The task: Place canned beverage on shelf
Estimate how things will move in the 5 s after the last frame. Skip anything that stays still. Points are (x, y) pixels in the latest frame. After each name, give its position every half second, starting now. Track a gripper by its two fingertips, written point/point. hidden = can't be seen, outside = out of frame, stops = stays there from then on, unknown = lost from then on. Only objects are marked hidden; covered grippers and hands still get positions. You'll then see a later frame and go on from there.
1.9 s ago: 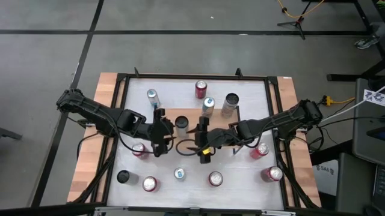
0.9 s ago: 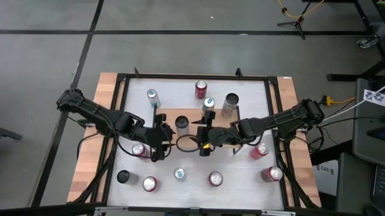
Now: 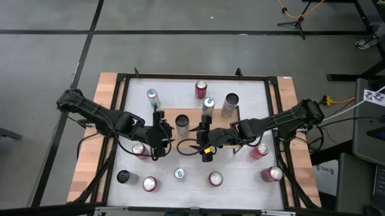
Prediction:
robot's right gripper: (189, 145)/(190, 131) (189, 138)/(191, 125) (187, 146)/(187, 133) (186, 145)/(186, 130) (183, 140)/(183, 124) (182, 136)/(183, 120) (182, 137)/(182, 121) (183, 138)/(184, 117) (182, 133)/(183, 113) (180, 130)/(181, 111) (178, 132)/(179, 114)

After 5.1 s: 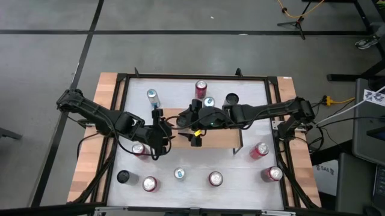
tall silver can with black lid: (183, 125) (183, 125) (197, 125) (216, 130) (228, 128) (232, 128) (234, 129) stops
robot's right gripper: (178, 133)/(179, 115) (178, 131)/(179, 118) (194, 130)/(194, 117) (214, 132)/(215, 119) (225, 130)/(228, 118) (227, 129)/(230, 117) (228, 132)/(230, 120) (231, 132)/(233, 120) (231, 132)/(233, 120) (231, 135)/(233, 117) (233, 133)/(235, 115)

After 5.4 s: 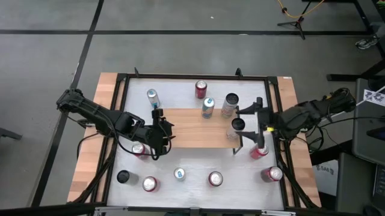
tall silver can with black lid: (235, 129) (235, 129) (237, 134) (233, 146) (218, 173) (215, 179) stops
red soda can: (215, 179) (215, 179) (215, 179) (215, 179) (209, 186) stops
robot's right gripper: (235, 133)/(235, 115) (245, 159)/(233, 140) (234, 172)/(225, 154) (228, 155)/(228, 135) (223, 146)/(224, 127) (223, 147)/(224, 129) (225, 157)/(224, 141) (225, 182)/(226, 166) (222, 189)/(227, 176) (221, 187)/(227, 175) (220, 191)/(226, 178)

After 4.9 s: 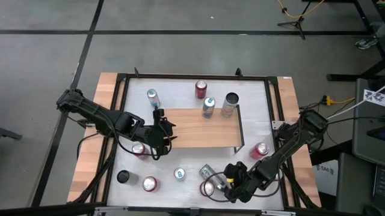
tall silver can with black lid: (215, 179) (215, 179) (215, 179) (214, 179) (214, 178) (214, 175) (213, 171) (211, 160) (202, 146) (197, 137) (198, 133)
robot's left gripper: (176, 126)/(177, 136) (176, 126)/(177, 136) (176, 126)/(177, 136) (176, 126)/(177, 136) (176, 126)/(177, 136) (176, 126)/(177, 136) (177, 126)/(178, 136) (178, 127)/(179, 136) (183, 126)/(184, 137) (184, 123)/(186, 133) (185, 121)/(188, 131)
robot's right gripper: (220, 190)/(226, 177) (220, 191)/(226, 178) (218, 193)/(224, 180) (218, 190)/(225, 178) (218, 187)/(223, 179) (219, 187)/(223, 179) (217, 183)/(221, 174) (214, 174)/(217, 164) (202, 154)/(206, 143) (198, 146)/(201, 135) (198, 145)/(202, 134)

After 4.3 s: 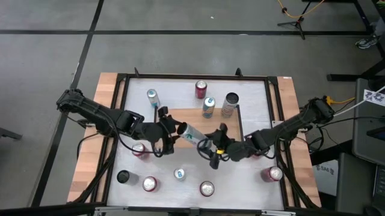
tall silver can with black lid: (197, 138) (198, 135) (198, 132) (200, 129) (202, 131) (204, 132) (206, 133) (207, 134) (208, 130) (209, 131) (212, 132)
robot's left gripper: (184, 124)/(186, 134) (185, 121)/(187, 131) (187, 120)/(190, 130) (188, 116)/(191, 126) (191, 118)/(194, 128) (195, 121)/(197, 131) stops
robot's right gripper: (198, 148)/(201, 137) (198, 145)/(202, 134) (198, 142)/(202, 131) (197, 138)/(201, 128) (199, 139)/(203, 129) (203, 140)/(207, 130) (203, 140)/(207, 129) (203, 140)/(208, 129) (203, 141)/(208, 127) (203, 141)/(208, 127) (206, 139)/(211, 125)

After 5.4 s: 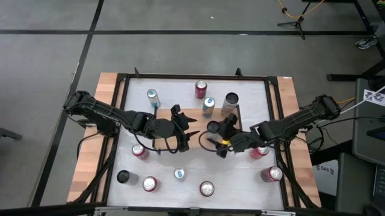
tall silver can with black lid: (212, 132) (214, 132) (214, 132) (214, 132) (214, 131) (215, 130) (215, 130) (217, 130) (221, 129) (225, 127) (226, 125)
robot's left gripper: (197, 121)/(200, 131) (197, 121)/(199, 131) (199, 128)/(201, 137) (205, 132)/(206, 142) (208, 129)/(210, 139) (209, 128)/(211, 137) (203, 129)/(206, 138) (203, 123)/(207, 131) (209, 126)/(213, 134) (212, 125)/(217, 132) (213, 120)/(217, 127)
robot's right gripper: (207, 138)/(213, 124) (215, 138)/(219, 123) (222, 147)/(225, 132) (221, 147)/(224, 133) (221, 148)/(223, 134) (221, 149)/(224, 135) (223, 153)/(224, 138) (227, 150)/(228, 136) (227, 150)/(229, 136) (228, 149)/(230, 135) (227, 145)/(230, 131)

